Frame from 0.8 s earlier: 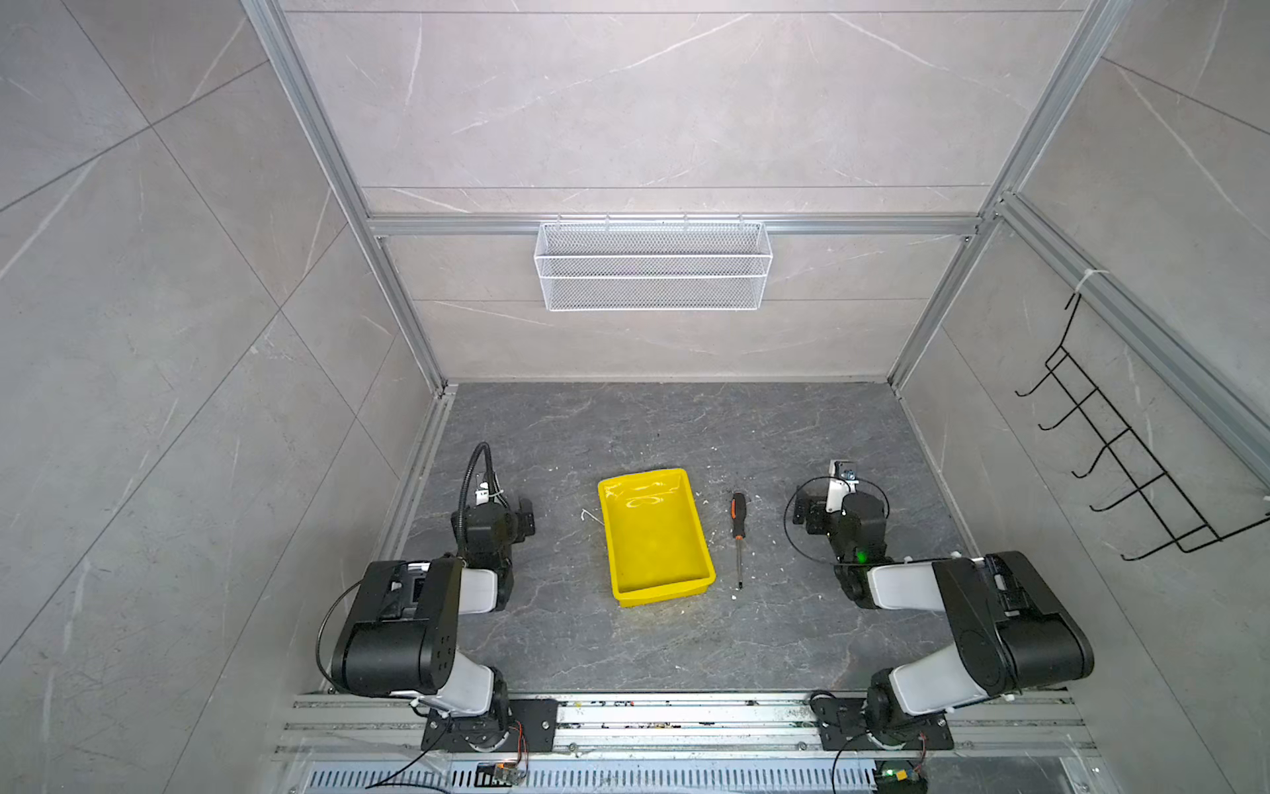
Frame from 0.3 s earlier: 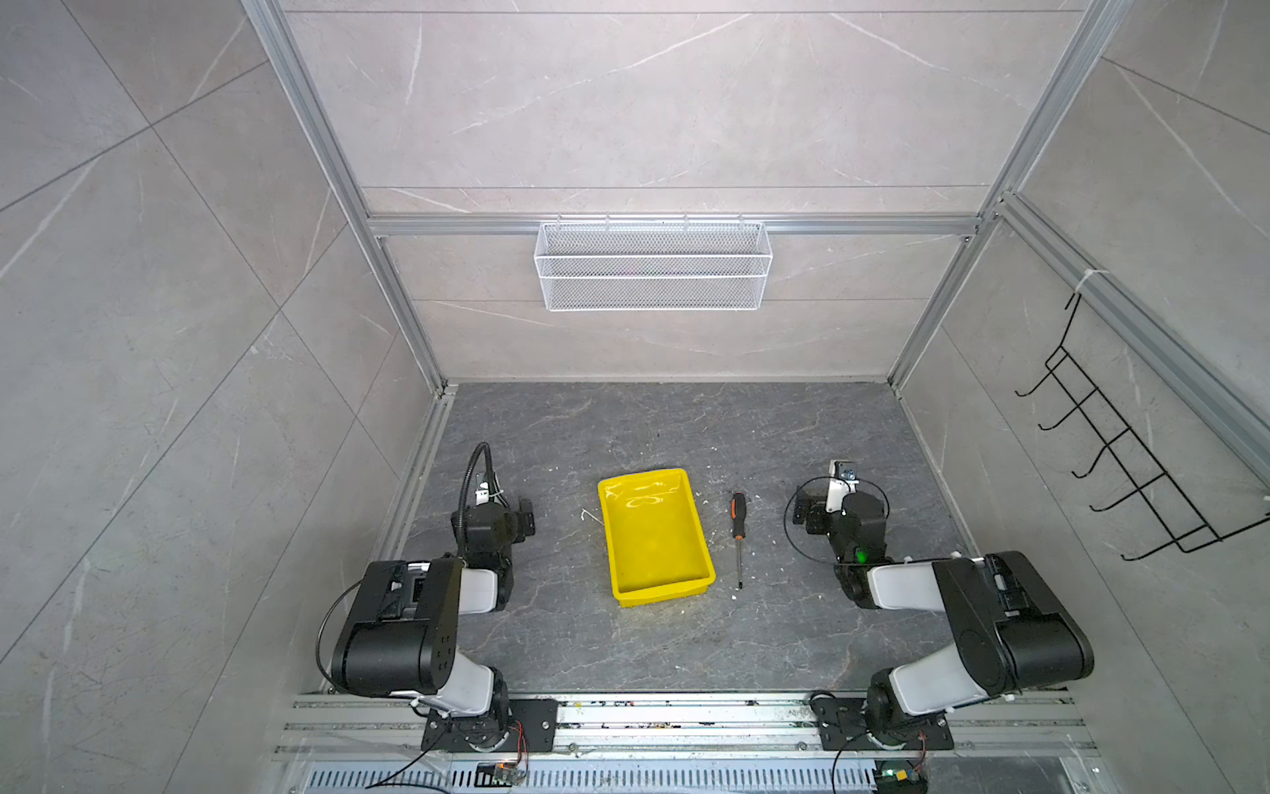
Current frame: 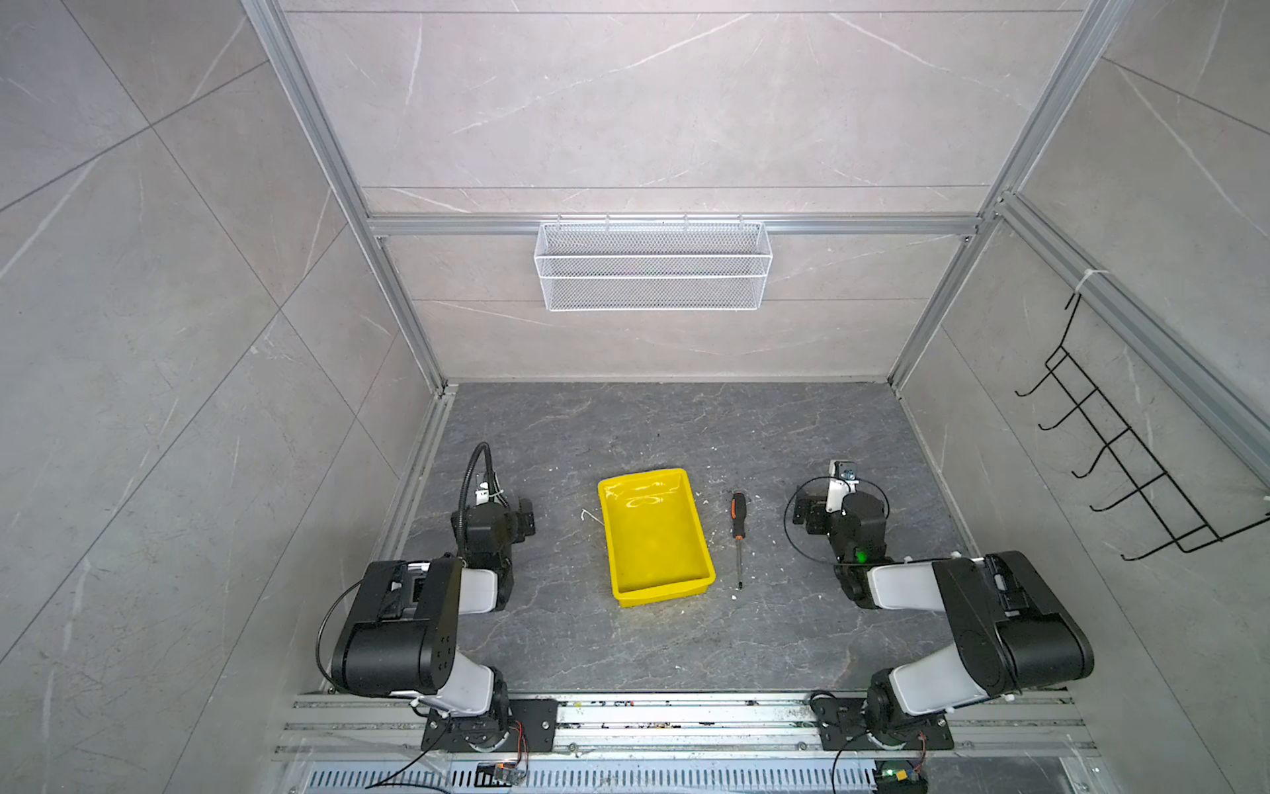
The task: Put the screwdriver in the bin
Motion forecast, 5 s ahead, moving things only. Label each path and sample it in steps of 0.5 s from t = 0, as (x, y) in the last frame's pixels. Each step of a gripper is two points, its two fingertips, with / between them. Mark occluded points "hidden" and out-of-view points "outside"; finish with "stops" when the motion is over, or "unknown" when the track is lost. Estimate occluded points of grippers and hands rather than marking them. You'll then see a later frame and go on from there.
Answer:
black and orange screwdriver: (738, 532) (738, 532) (738, 532) (738, 532) (738, 532) (738, 532) (743, 526) (699, 516) (661, 524) (649, 538) (638, 542)
left gripper: (490, 496)/(524, 496) (490, 496)/(524, 496) (488, 494)/(522, 494) (540, 490)/(552, 516) (545, 507)/(556, 536) (548, 515)/(558, 546) (547, 516)/(556, 549) (546, 516)/(556, 550) (546, 516)/(556, 550) (546, 516)/(556, 550) (544, 507)/(557, 539)
right gripper: (802, 492)/(835, 492) (802, 492)/(835, 492) (810, 463)/(843, 463) (784, 447)/(802, 423) (746, 500)/(761, 485) (731, 521)/(743, 513) (736, 514)/(747, 509) (690, 504)/(701, 500) (650, 511)/(663, 507) (635, 528)/(657, 520) (724, 490)/(747, 477)

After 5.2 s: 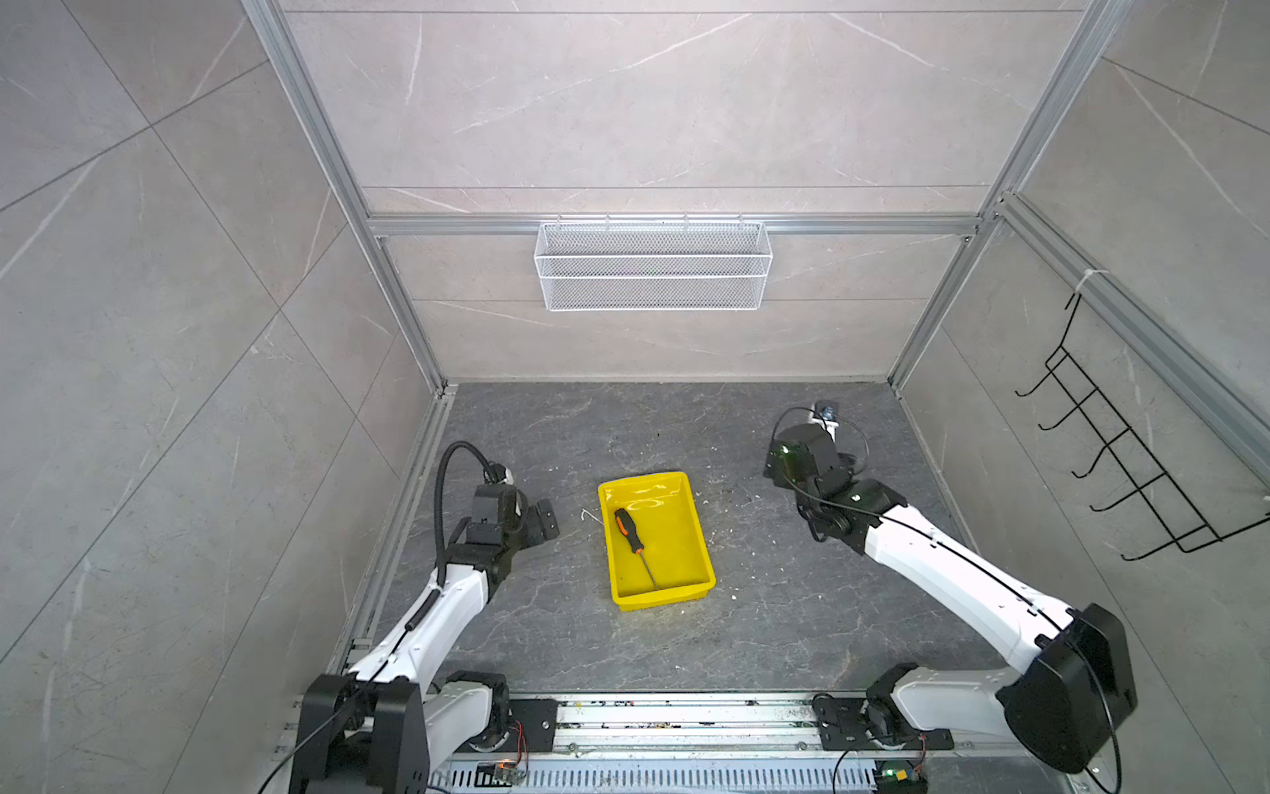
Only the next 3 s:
left gripper: (544, 502)/(558, 534) (522, 459)/(540, 480) (518, 466)/(546, 474) (514, 482)/(546, 486) (514, 488)/(546, 492) (507, 504)/(541, 508) (500, 498)/(534, 500)
right gripper: (766, 472)/(790, 457) (812, 498)/(843, 496) (823, 482)/(855, 484) (804, 492)/(837, 492) stops

